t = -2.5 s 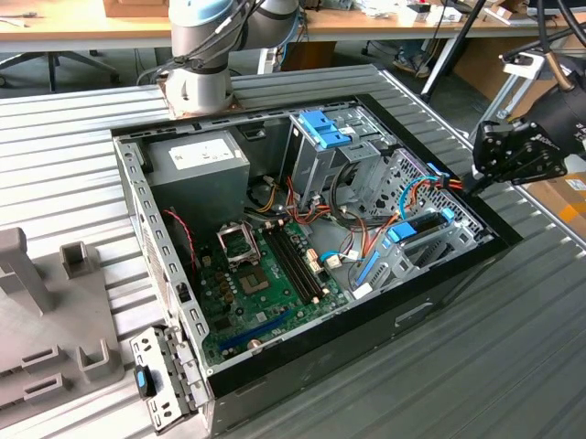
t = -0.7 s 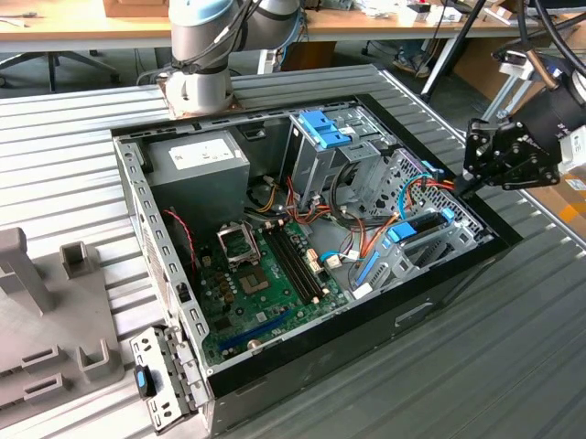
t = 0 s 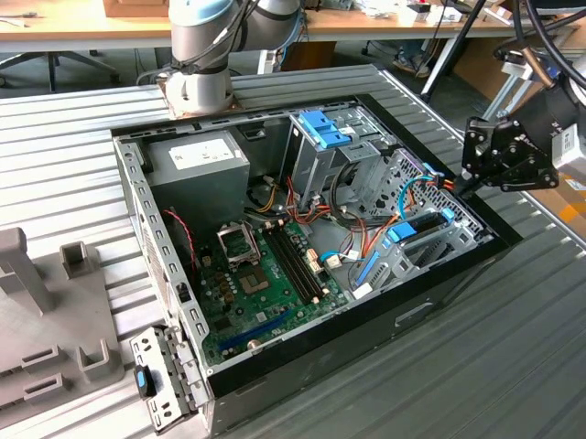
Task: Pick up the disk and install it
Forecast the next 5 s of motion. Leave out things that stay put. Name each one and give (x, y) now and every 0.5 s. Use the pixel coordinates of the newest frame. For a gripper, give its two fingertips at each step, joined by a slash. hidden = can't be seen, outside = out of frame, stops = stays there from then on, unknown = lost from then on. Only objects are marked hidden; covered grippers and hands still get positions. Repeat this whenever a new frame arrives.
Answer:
black SATA power connector with coloured wires: (458, 187) (456, 188) (455, 188) (455, 188) (454, 189) (452, 189) (452, 189) (453, 190) (452, 191) (450, 192) (446, 195)
gripper: (461, 184)/(465, 187) (459, 185)/(463, 188) (458, 186)/(462, 188) (458, 186)/(462, 188) (456, 186)/(461, 189) (455, 187)/(460, 189) (456, 187)/(460, 189) (457, 186)/(461, 189) (458, 186)/(463, 189) (453, 188)/(458, 191) (445, 193)/(450, 196)

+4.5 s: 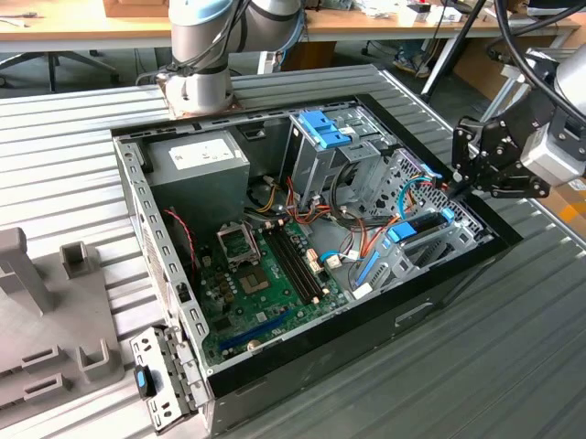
black SATA power connector with coloured wires: (450, 192) (446, 195) (442, 197) (441, 199) (442, 199) (443, 199) (444, 199) (446, 202) stops
gripper: (453, 188)/(458, 191) (445, 193)/(450, 196) (445, 196)/(449, 199) (446, 195)/(450, 199) (447, 195)/(452, 199) (449, 196)/(453, 200) (450, 197)/(455, 200) (453, 200)/(457, 203) stops

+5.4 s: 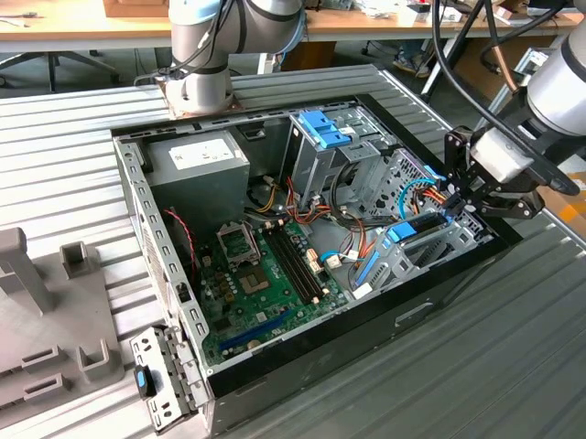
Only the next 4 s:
black SATA power connector with coloured wires: (447, 206) (443, 205) (439, 205) (438, 205) (437, 205) (435, 206) stops
gripper: (453, 204)/(457, 208) (453, 204)/(457, 208) (443, 205)/(447, 209) (442, 206)/(445, 210) (440, 206)/(443, 210) (438, 206)/(442, 210) stops

